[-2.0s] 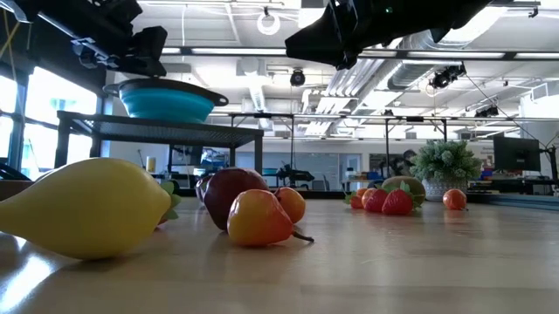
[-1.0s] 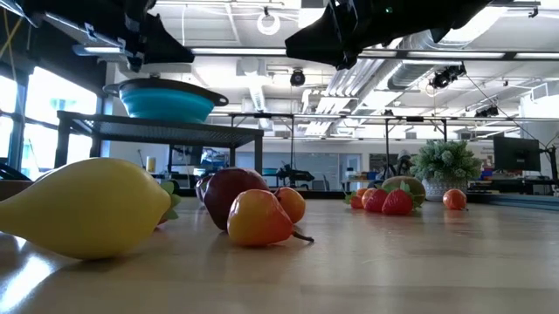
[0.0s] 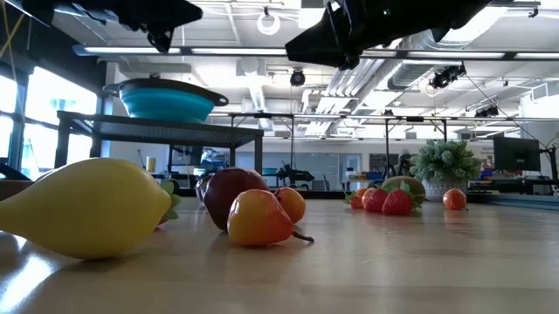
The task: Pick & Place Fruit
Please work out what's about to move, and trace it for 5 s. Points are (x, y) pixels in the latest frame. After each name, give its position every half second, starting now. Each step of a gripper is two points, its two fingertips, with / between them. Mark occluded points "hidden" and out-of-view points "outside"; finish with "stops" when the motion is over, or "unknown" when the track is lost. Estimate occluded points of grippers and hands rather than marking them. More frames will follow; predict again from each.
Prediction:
small red strawberry with stem: (355, 201) (355, 201) (355, 201) (355, 201) (355, 201) (355, 201) (355, 201) (355, 201) (341, 182) (318, 151) (299, 127)
robot's left gripper: (202, 12)/(201, 12) (172, 27)/(171, 27) (172, 33)/(171, 33) (172, 34)/(171, 33) (171, 34)/(171, 34) (171, 35)/(171, 34) (171, 35)/(171, 35) (171, 35)/(171, 35) (171, 35)/(171, 34) (171, 35)/(171, 35) (174, 39)/(173, 39)
robot's right gripper: (287, 47)/(289, 55) (300, 85)/(304, 92) (339, 140)/(344, 143) (341, 165)/(346, 167) (338, 180)/(344, 179) (338, 186)/(344, 185) (334, 189)/(338, 188) (336, 189)/(336, 189) (326, 161)/(326, 161) (302, 131)/(302, 131) (288, 107)/(288, 107)

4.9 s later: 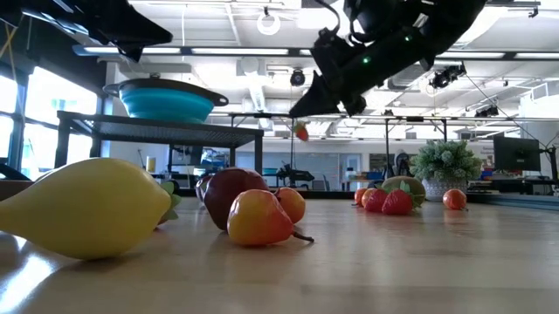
small red strawberry with stem: (301, 132) (287, 110) (279, 93) (270, 73) (261, 53) (255, 35) (253, 25) stops
robot's left gripper: (172, 37)/(172, 37) (177, 45)/(177, 45) (178, 46)/(178, 46) (189, 35)/(189, 34) (195, 13)/outside (207, 21)/(208, 6) (213, 23)/(213, 5) (218, 31)/(217, 15) (229, 46)/(229, 30) (239, 33)/(236, 15) (245, 35)/(243, 17)
robot's right gripper: (291, 112)/(291, 112) (281, 87)/(281, 87) (275, 70)/(275, 70) (264, 42)/(264, 42) (259, 27)/(259, 27) (254, 7)/(254, 7) outside outside outside stops

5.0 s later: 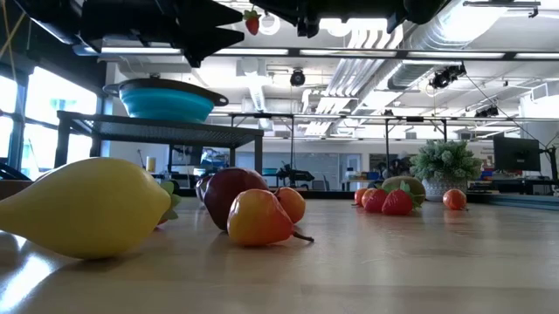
robot's left gripper: (245, 35)/(243, 17) (251, 38)/(248, 20) (253, 25)/(247, 5) (270, 28)/(266, 7) (272, 29)/(268, 9) (272, 26)/(269, 12) (271, 24)/(269, 15) (271, 23)/(269, 15) (271, 24)/(269, 15) (272, 31)/(269, 14) (272, 35)/(269, 19)
robot's right gripper: outside outside outside outside outside outside outside outside outside (251, 3)/(251, 3) (258, 4)/(258, 4)

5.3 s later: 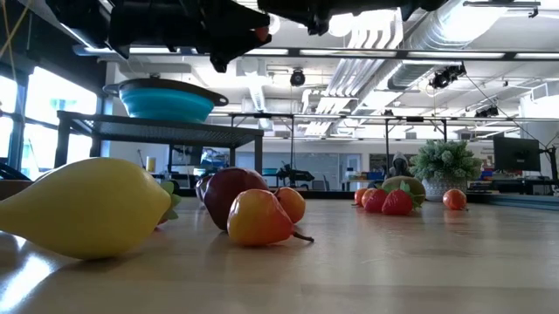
small red strawberry with stem: (261, 29) (263, 29) (263, 26) (264, 24) (264, 24) (264, 25) (264, 25) (264, 25) (262, 18) (259, 7) (260, 6)
robot's left gripper: (271, 37)/(270, 20) (271, 37)/(270, 20) (271, 34)/(270, 23) (271, 33)/(270, 24) (271, 33)/(270, 24) (271, 33)/(270, 24) (271, 35)/(270, 21) (272, 31)/(269, 16) (271, 23)/(265, 7) (269, 13)/outside (273, 16)/outside
robot's right gripper: (261, 1)/(261, 1) (261, 1)/(261, 1) (261, 1)/(261, 1) (261, 1)/(261, 1) (261, 1)/(261, 1) (261, 1)/(261, 1) (261, 1)/(261, 1) outside outside outside outside

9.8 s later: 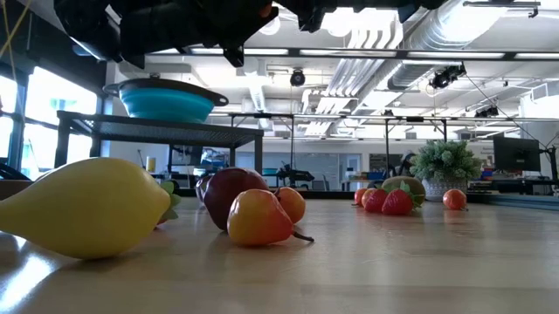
small red strawberry with stem: (264, 6) (244, 18) (224, 30) (197, 45) (174, 75) hidden hidden hidden hidden hidden hidden
robot's left gripper: (277, 9)/outside (266, 4)/outside (245, 40)/(246, 34) (194, 50)/(198, 49) (172, 87)/(177, 87) (168, 96)/(176, 97) (186, 91)/(192, 90) (208, 79)/(209, 79) (226, 50)/(226, 49) (210, 32)/(210, 31) (185, 3)/(185, 3)
robot's right gripper: outside outside outside outside outside/(304, 1) (298, 9)/(289, 27) (298, 8)/(288, 26) (298, 8)/(288, 26) (298, 10)/(289, 28) (294, 20)/(289, 36) (295, 19)/(289, 36)

